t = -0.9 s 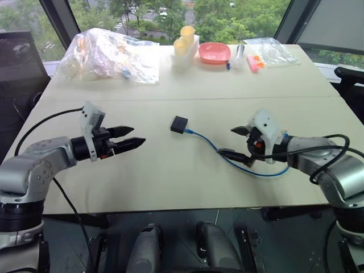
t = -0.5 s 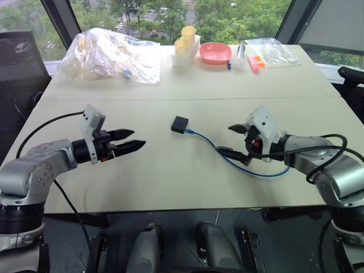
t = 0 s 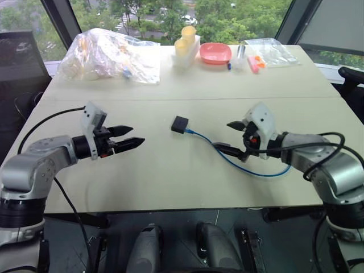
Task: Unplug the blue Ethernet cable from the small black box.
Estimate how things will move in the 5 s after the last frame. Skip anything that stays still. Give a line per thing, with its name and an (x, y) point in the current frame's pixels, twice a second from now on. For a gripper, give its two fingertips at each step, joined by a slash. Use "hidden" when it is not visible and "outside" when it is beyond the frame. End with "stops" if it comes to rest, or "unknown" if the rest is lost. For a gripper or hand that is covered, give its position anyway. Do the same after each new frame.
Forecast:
small black box: (179, 125) (179, 125) (178, 124) (178, 113) (188, 73) (184, 76) (180, 80) (171, 85) (164, 83) (156, 80) (158, 82)
blue Ethernet cable: (243, 168) (243, 168) (243, 168) (244, 161) (255, 138) (254, 129) (253, 130) (246, 133) (238, 130) (234, 125) (239, 125)
left gripper: (134, 129)/(145, 139) (142, 122)/(146, 139) (142, 133)/(148, 149) (144, 115)/(149, 128) (163, 70)/(160, 73) (181, 72)/(177, 74) (183, 74)/(179, 77) (176, 77)/(172, 81) (166, 76)/(163, 78) (159, 72)/(156, 75) (162, 73)/(159, 77)
right gripper: (226, 125)/(212, 144) (200, 128)/(191, 146) (191, 125)/(185, 139) (191, 117)/(189, 121) (204, 79)/(202, 84) (200, 80)/(198, 86) (201, 78)/(197, 95) (218, 82)/(202, 110) (172, 95)/(173, 100) (164, 93)/(167, 97) (161, 82)/(168, 91)

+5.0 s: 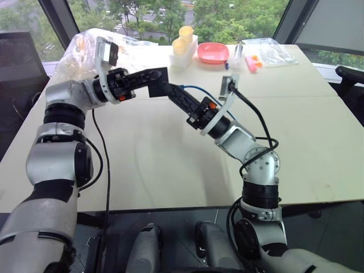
small black box: (158, 82) (160, 85) (160, 86) (160, 86) (160, 85) (160, 86) (161, 86) (162, 86) (139, 77) (155, 87) (160, 92)
blue Ethernet cable: (239, 125) (247, 123) (244, 125) (239, 128) (239, 128) (239, 129) (243, 128) (246, 127) (274, 124) (284, 106) (272, 74)
left gripper: (162, 73)/(159, 77) (163, 75)/(160, 79) (163, 77)/(161, 81) (163, 77)/(161, 81) (163, 76)/(161, 80) (163, 77)/(161, 81) (164, 78)/(161, 82) (165, 77)/(162, 81) (141, 67)/(139, 72) (158, 79)/(155, 84) (162, 86)/(162, 93)
right gripper: (161, 82)/(168, 91) (170, 85)/(173, 92) (166, 88)/(170, 96) (166, 89)/(170, 96) (169, 90)/(172, 96) (164, 86)/(170, 94) (169, 87)/(172, 93) (172, 88)/(175, 93) (216, 76)/(218, 80) (220, 34)/(219, 38) (221, 24)/(219, 30)

